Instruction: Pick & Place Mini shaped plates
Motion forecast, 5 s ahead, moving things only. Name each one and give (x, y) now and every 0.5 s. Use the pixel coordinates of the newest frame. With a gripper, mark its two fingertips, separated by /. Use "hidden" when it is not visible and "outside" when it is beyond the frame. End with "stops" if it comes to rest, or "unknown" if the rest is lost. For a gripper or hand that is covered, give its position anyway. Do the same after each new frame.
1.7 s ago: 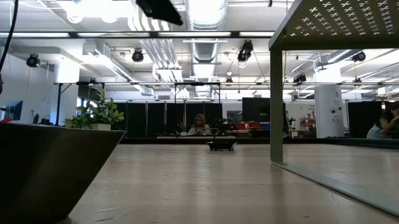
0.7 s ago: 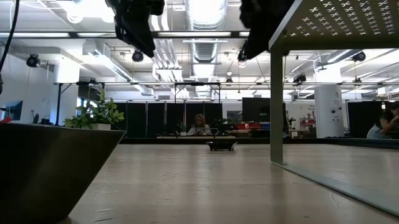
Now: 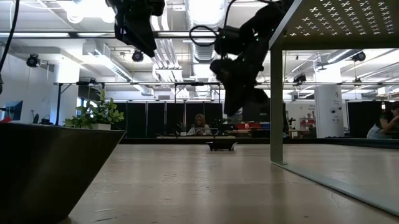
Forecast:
small black scalloped plate: (222, 146) (222, 146) (221, 146) (220, 146) (219, 146) (218, 146) (217, 146) (221, 130) (236, 86) hidden hidden
robot's right gripper: (222, 121)/(225, 122) (225, 142)/(228, 143) (222, 146)/(224, 147) (219, 145)/(221, 146) (219, 151)/(221, 152) (216, 147)/(218, 149) (218, 150)/(220, 152) (219, 145)/(219, 145) (255, 75)/(255, 75) (314, 14)/(314, 14) outside

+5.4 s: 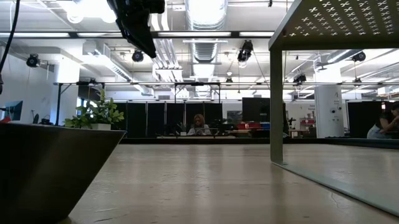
small black rounded plate: hidden hidden hidden hidden hidden hidden hidden hidden hidden (88, 127) (137, 90)
robot's left gripper: (152, 55)/(152, 51) (152, 55)/(152, 51) (152, 55)/(152, 51) (152, 55)/(152, 51) (141, 60)/(140, 56) (106, 91)/(102, 88) (72, 128)/(64, 125) (76, 137)/(68, 134) (69, 143)/(65, 141) (98, 118)/(98, 118) (165, 54)/(165, 54)

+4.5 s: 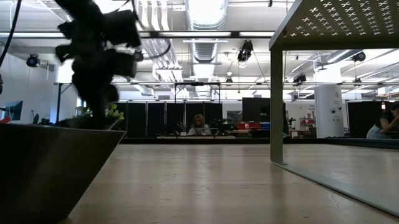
small black rounded plate: (88, 127) (137, 90) (186, 53) (217, 28) (223, 22) (228, 15) (229, 14) (239, 9) hidden hidden hidden
robot's left gripper: (98, 118)/(98, 118) (165, 54)/(165, 54) (193, 26)/(193, 26) (210, 23)/(210, 23) (213, 15)/(213, 15) (215, 11)/(215, 11) (215, 11)/(217, 10) outside outside (198, 4)/(201, 0) (197, 5)/(200, 1)
robot's right gripper: outside outside outside/(255, 0) (238, 17)/(241, 21) (237, 22)/(240, 25) (238, 26)/(238, 26) (237, 25)/(237, 25) (251, 24)/(251, 24) outside outside outside

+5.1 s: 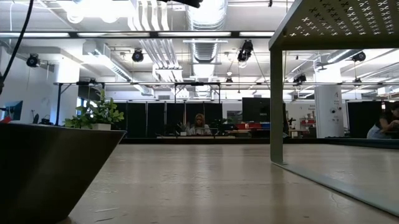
robot's left gripper: (197, 5)/(200, 1) (195, 7)/(198, 4) (194, 9)/(197, 5) (194, 9)/(196, 5) (194, 9)/(196, 6) (194, 9)/(196, 6) (161, 31)/(162, 29) (128, 29)/(128, 26) (85, 30)/(84, 26) (67, 44)/(57, 33) (62, 88)/(43, 75)

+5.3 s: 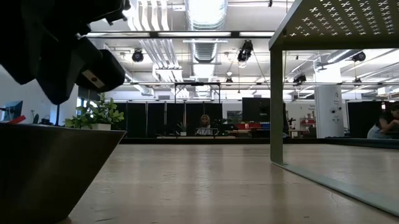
black angular plate: (44, 171) (44, 171) (44, 171) (35, 161) (66, 35) (123, 27) (181, 29) (225, 32) (240, 23) (242, 20) (243, 18)
robot's left gripper: (60, 99)/(34, 83) (67, 123)/(37, 105) (18, 166)/outside outside (74, 54)/(74, 54) (98, 52)/(98, 52) (169, 26)/(169, 26) (211, 26)/(211, 26) (221, 19)/(221, 19) (221, 18)/(221, 18) (224, 15)/(224, 15)
robot's right gripper: outside outside outside outside outside outside outside outside (255, 10)/(257, 13) (252, 20)/(254, 23) (252, 21)/(254, 23)

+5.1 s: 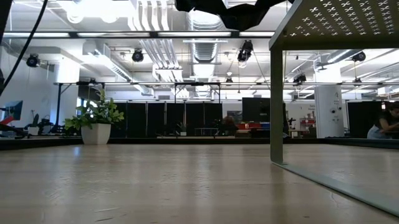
black angular plate: (243, 17) (244, 15) (246, 12) (247, 8) hidden hidden hidden hidden hidden hidden hidden
robot's left gripper: (224, 14)/(224, 14) (225, 13)/(226, 13) (224, 2)/outside outside outside outside outside outside outside outside outside
robot's right gripper: (253, 22)/(253, 23) (253, 22)/(253, 22) (253, 22)/(253, 22) outside outside outside outside outside outside outside outside

